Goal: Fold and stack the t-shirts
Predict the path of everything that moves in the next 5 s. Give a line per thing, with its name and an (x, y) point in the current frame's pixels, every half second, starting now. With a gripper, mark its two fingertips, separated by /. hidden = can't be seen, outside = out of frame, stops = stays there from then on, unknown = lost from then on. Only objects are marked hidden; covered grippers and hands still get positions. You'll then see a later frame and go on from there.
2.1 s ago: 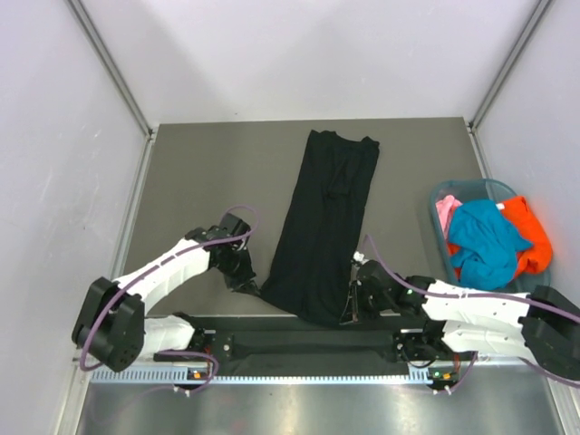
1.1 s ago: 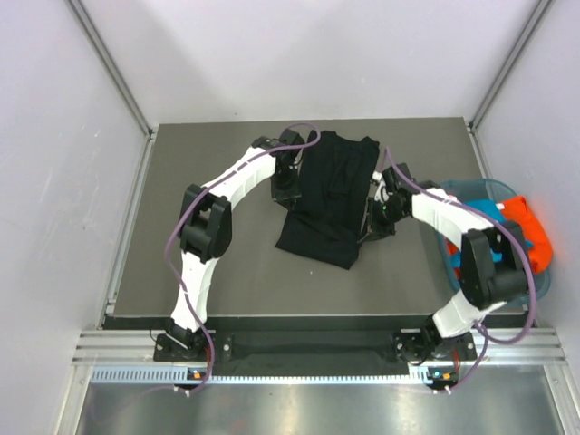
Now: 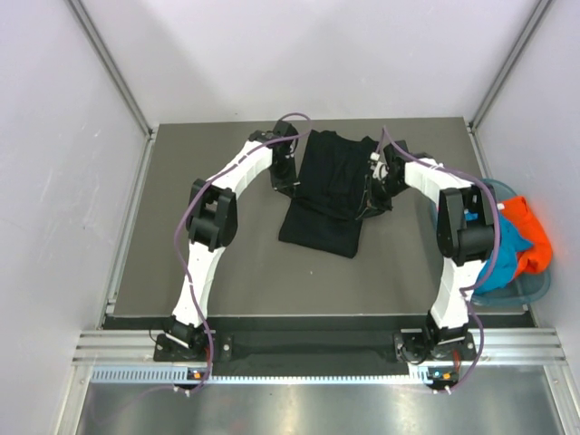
black t-shirt: (330, 193) (330, 193) (330, 193) (330, 193) (328, 199) (328, 205) stops
robot's left gripper: (293, 196)/(293, 196) (284, 180)/(302, 175) (269, 212)/(289, 209) (280, 226)/(291, 224) (289, 237)/(289, 237) (288, 262)/(301, 259) (285, 224)/(299, 223) (291, 222)/(302, 221) (298, 219)/(298, 219) (295, 209)/(295, 209) (289, 211)/(297, 211)
robot's right gripper: (358, 218)/(359, 218) (360, 190)/(368, 195) (357, 224)/(373, 231) (348, 246)/(360, 251) (353, 251)/(353, 251) (368, 258)/(379, 262) (364, 221)/(374, 223) (363, 215)/(367, 216) (360, 212)/(360, 212) (356, 205)/(356, 206) (357, 206)/(360, 207)

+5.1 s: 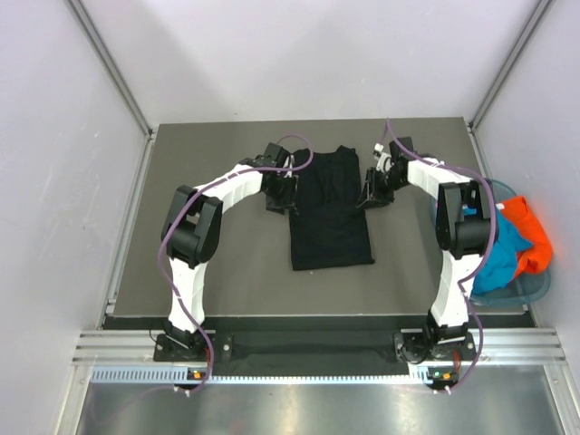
robot's left gripper: (284, 213)/(297, 212) (293, 205)/(302, 204) (301, 261)/(306, 260) (311, 251)/(316, 250) (304, 261)/(308, 260) (313, 236)/(317, 235) (304, 226)/(308, 225) (302, 224)/(306, 223) (302, 224)/(306, 223) (294, 226)/(299, 224) (288, 244)/(293, 242)
robot's right gripper: (357, 207)/(363, 208) (342, 205)/(348, 206) (360, 263)/(360, 263) (351, 250)/(352, 250) (353, 264)/(354, 264) (335, 263)/(336, 263) (336, 220)/(336, 220) (341, 212)/(341, 213) (349, 209)/(349, 209) (358, 215)/(358, 215) (358, 248)/(359, 249)

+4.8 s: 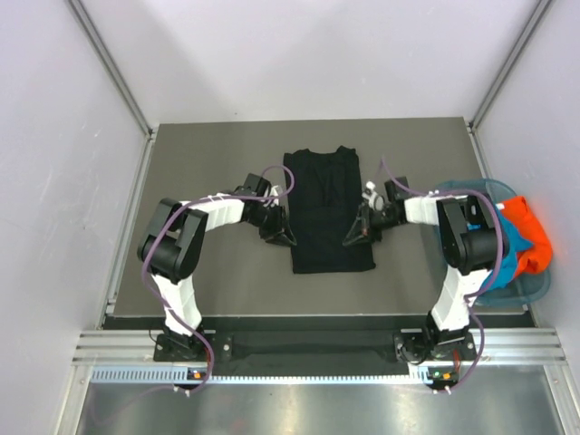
black t-shirt: (327, 211) (329, 212) (329, 212) (329, 212) (328, 212) (327, 212) (325, 238) (322, 247) (321, 233) (321, 225) (319, 219)
robot's left gripper: (290, 244)/(295, 242) (275, 255)/(293, 252) (285, 281)/(302, 272) (291, 277)/(304, 265) (300, 273)/(303, 269) (301, 271)/(302, 271) (283, 291)/(284, 290) (276, 301)/(277, 300) (278, 240)/(279, 239) (281, 200)/(281, 200) (281, 190)/(282, 190)
robot's right gripper: (344, 242)/(345, 243) (371, 249)/(381, 255) (373, 264)/(384, 270) (370, 263)/(378, 269) (370, 262)/(379, 269) (368, 265)/(368, 265) (366, 296)/(366, 296) (367, 309)/(367, 309) (367, 251)/(368, 252) (362, 210)/(362, 210) (357, 193)/(357, 193)

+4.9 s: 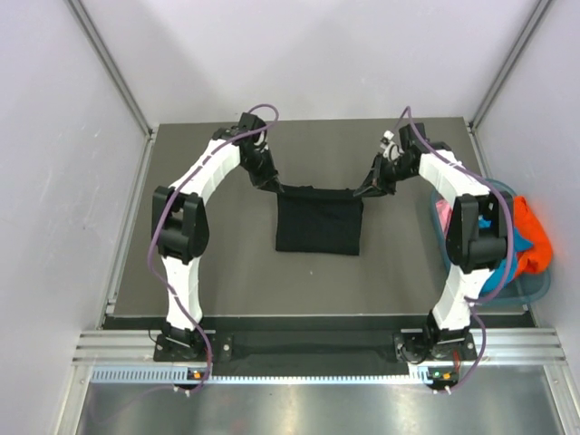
robot's left gripper: (280, 191)/(281, 191) (287, 181)/(287, 180) (289, 181)/(289, 181) (287, 181)/(294, 176) (274, 170)/(285, 165) (293, 217)/(299, 214) (293, 225)/(299, 224) (300, 224)/(305, 222) (297, 215)/(303, 213) (296, 231)/(301, 230) (296, 229)/(301, 228)
robot's right gripper: (357, 195)/(357, 196) (358, 192)/(358, 192) (357, 189)/(357, 189) (360, 187)/(365, 192) (351, 180)/(362, 184) (345, 229)/(345, 229) (347, 233)/(348, 233) (324, 246)/(325, 246) (339, 214)/(340, 215) (334, 207)/(335, 208) (353, 183)/(354, 184)

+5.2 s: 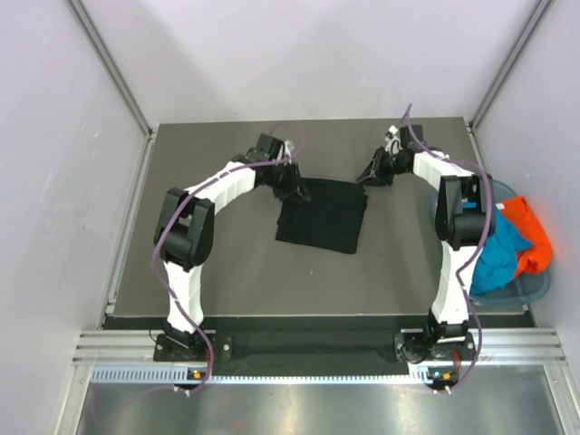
black t-shirt: (322, 215) (322, 214) (323, 213) (323, 213) (323, 213) (323, 213) (323, 214) (323, 214) (326, 210) (350, 191) (405, 156)
robot's left gripper: (303, 200)/(308, 198) (299, 183)/(303, 180) (299, 183)/(304, 179) (289, 217)/(294, 213) (279, 224)/(285, 221) (273, 239)/(279, 236) (262, 259)/(269, 256) (259, 249)/(267, 245) (249, 253)/(258, 249) (249, 260)/(259, 256) (246, 273)/(257, 268)
robot's right gripper: (356, 182)/(358, 183) (348, 177)/(349, 178) (360, 195)/(361, 196) (333, 215)/(336, 217) (356, 232)/(359, 233) (343, 246)/(345, 247) (356, 231)/(368, 234) (355, 204)/(370, 210) (353, 199)/(358, 201) (377, 159)/(378, 159) (438, 140)/(438, 140)

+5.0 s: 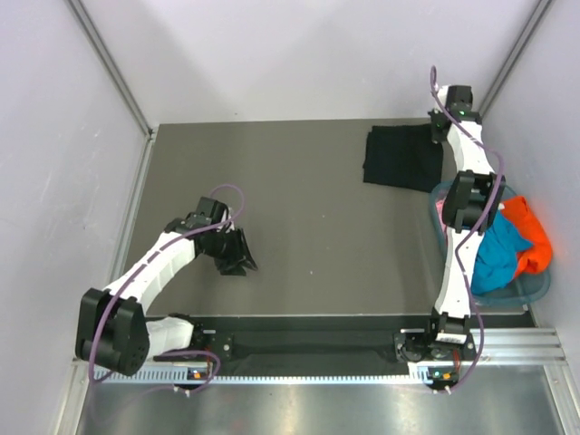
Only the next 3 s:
black t-shirt: (404, 157) (422, 146) (429, 142) (433, 141) stops
robot's left gripper: (246, 273)/(257, 268) (249, 266)/(259, 262) (249, 267)/(260, 262) (248, 271)/(258, 266) (248, 272)/(258, 267) (245, 256)/(258, 252) (249, 245)/(265, 238)
robot's right gripper: (436, 139)/(436, 139) (455, 123)/(456, 122) (459, 127)/(460, 127) (462, 119)/(463, 119) (458, 124)/(478, 123) (395, 119)/(425, 117) (366, 234)/(392, 242)

